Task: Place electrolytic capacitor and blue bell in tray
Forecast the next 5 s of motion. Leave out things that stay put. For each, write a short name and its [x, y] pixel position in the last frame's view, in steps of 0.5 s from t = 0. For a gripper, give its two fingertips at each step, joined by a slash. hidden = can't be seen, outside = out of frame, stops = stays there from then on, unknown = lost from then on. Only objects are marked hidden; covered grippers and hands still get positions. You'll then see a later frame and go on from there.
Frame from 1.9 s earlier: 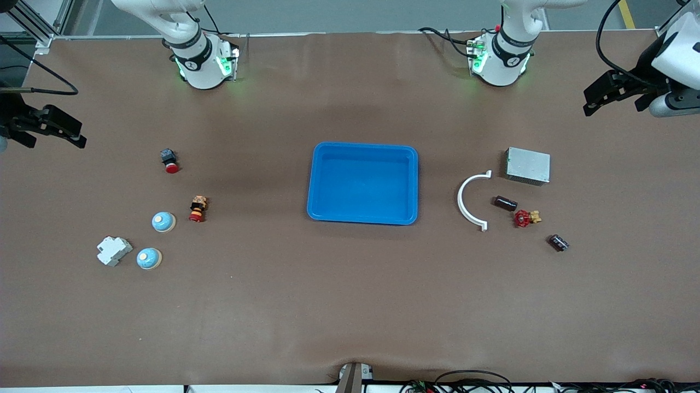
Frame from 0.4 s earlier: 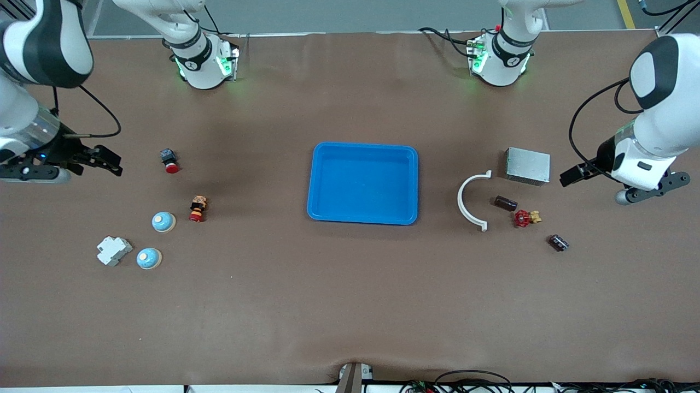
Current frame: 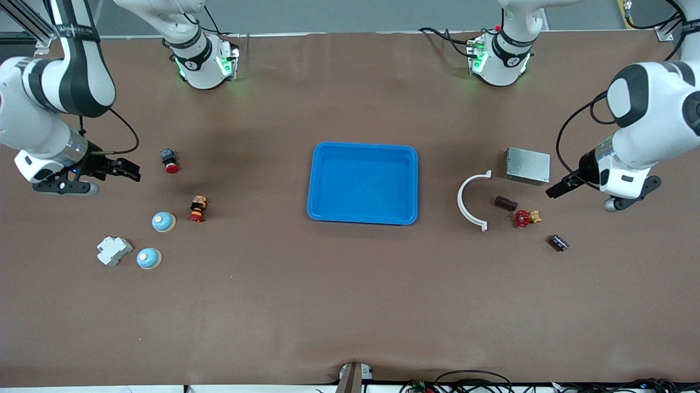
blue bell: [163, 222] [163, 222] [163, 222] [163, 222] [163, 222] [164, 223] [171, 222] [196, 212] [235, 195] [274, 177] [307, 166]
dark brown electrolytic capacitor: [505, 203] [505, 203] [505, 203] [505, 203] [505, 203] [505, 203] [497, 202] [475, 199] [442, 191] [409, 184] [390, 180]
robot's left gripper: [550, 194]/[575, 178] [538, 215]/[554, 194] [521, 219]/[534, 196] [512, 213]/[524, 192] [507, 211]/[519, 191] [504, 207]/[512, 194] [495, 208]/[499, 199] [466, 201]/[470, 191] [418, 183]/[421, 173] [394, 178]/[397, 168] [389, 180]/[391, 170]
robot's right gripper: [105, 177]/[137, 178] [124, 196]/[154, 197] [136, 209]/[164, 210] [148, 216]/[174, 218] [149, 218]/[175, 220] [154, 220]/[172, 221] [162, 219]/[180, 221] [185, 207]/[204, 212] [245, 184]/[262, 192] [278, 165]/[294, 175] [301, 157]/[316, 169]

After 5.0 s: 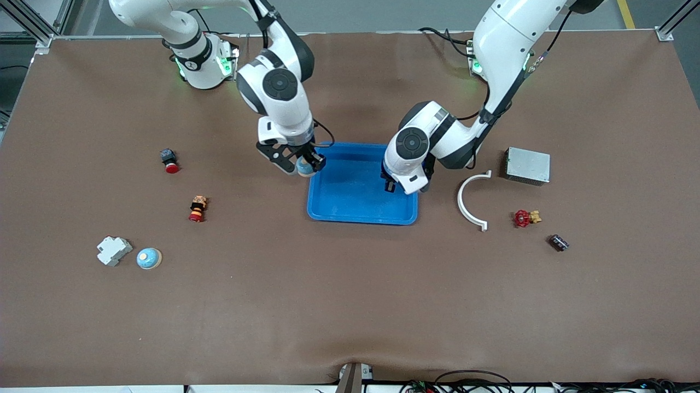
blue bell: [306, 166] [325, 171] [333, 170] [340, 166] stops
black electrolytic capacitor: [559, 242] [559, 242] [559, 242] [559, 242] [559, 242] [559, 242] [555, 240] [550, 236] [537, 232] [493, 226] [448, 220]
robot's left gripper: [389, 180]/[391, 170] [394, 190]/[399, 166] [448, 196]/[459, 166] [519, 219]/[535, 191] [541, 242]/[555, 216] [555, 250]/[570, 226] [554, 249]/[566, 231] [557, 242]/[564, 234] [536, 234]/[542, 226] [493, 224]/[499, 214] [434, 222]/[438, 212]
robot's right gripper: [300, 158]/[315, 169] [321, 162]/[335, 174] [330, 161]/[343, 173] [337, 157]/[349, 169] [339, 161]/[350, 174] [336, 157]/[353, 176] [317, 151]/[339, 170] [241, 169]/[272, 182] [164, 211]/[199, 218] [117, 235]/[152, 240] [123, 242]/[154, 247]

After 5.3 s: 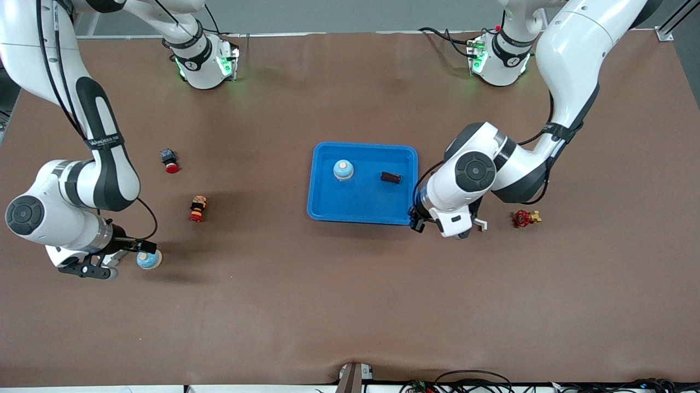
blue bell: [149, 259] [149, 259] [149, 259] [149, 259] [150, 259] [158, 252] [191, 238] [256, 213] [292, 199] [323, 188] [327, 197]
black electrolytic capacitor: [418, 216] [394, 215] [381, 211] hidden hidden hidden [399, 196] stops
robot's left gripper: [414, 219]/[418, 209] [392, 219]/[395, 209] [382, 210]/[384, 200] [395, 198]/[397, 189] [402, 217]/[406, 193] [449, 226]/[462, 196] [502, 224]/[525, 197] [558, 211]/[592, 189] [576, 198]/[620, 182] [591, 157]/[640, 150] [592, 127]/[639, 124]
robot's right gripper: [123, 246]/[152, 251] [125, 252]/[153, 255] [130, 253]/[157, 257] [133, 255]/[160, 259] [139, 257]/[157, 259] [144, 254]/[162, 256] [169, 234]/[188, 240] [250, 204]/[268, 215] [296, 178]/[313, 190] [317, 179]/[331, 192] [320, 189]/[334, 201]

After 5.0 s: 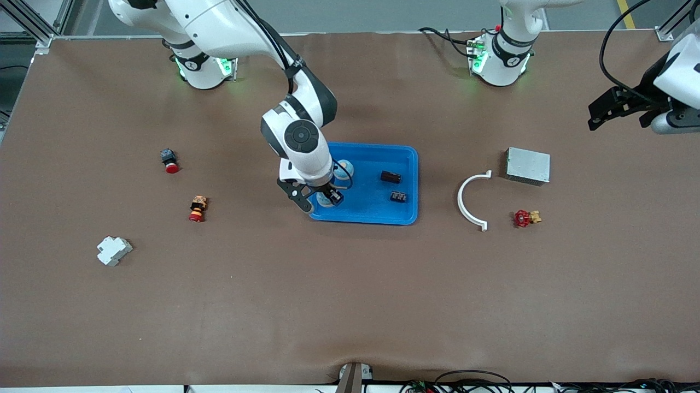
robot's left gripper: [592, 127]/[638, 124] [598, 110]/[646, 109] [588, 112]/[635, 112] [582, 113]/[629, 112] [578, 118]/[624, 115] [575, 115]/[621, 111] [573, 115]/[619, 110] [585, 114]/[631, 109] [591, 113]/[639, 109] [600, 113]/[649, 109] [600, 112]/[649, 109]
robot's right gripper: [321, 188]/[334, 201] [324, 192]/[337, 205] [331, 192]/[343, 205] [332, 191]/[344, 204] [332, 192]/[346, 207] [329, 191]/[347, 210] [294, 182]/[320, 198] [212, 198]/[246, 208] [147, 203]/[184, 208] [87, 204]/[127, 204] [48, 188]/[90, 188]

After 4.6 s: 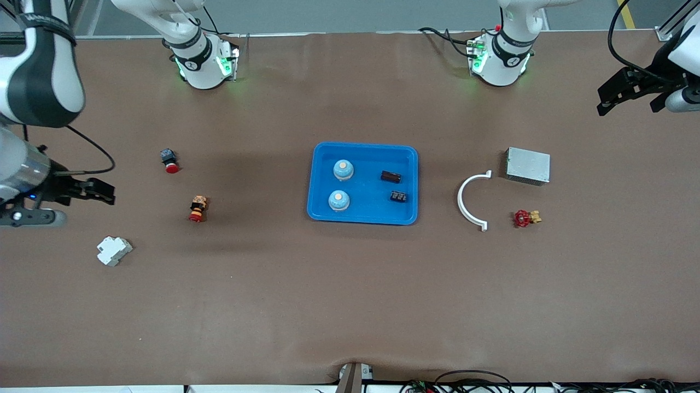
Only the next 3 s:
robot's right gripper: [70, 201]/[111, 201] [46, 184]/[88, 184] [43, 165]/[86, 164] [38, 157]/[82, 156] [30, 155]/[75, 154] [24, 154]/[70, 153] [26, 150]/[71, 149]

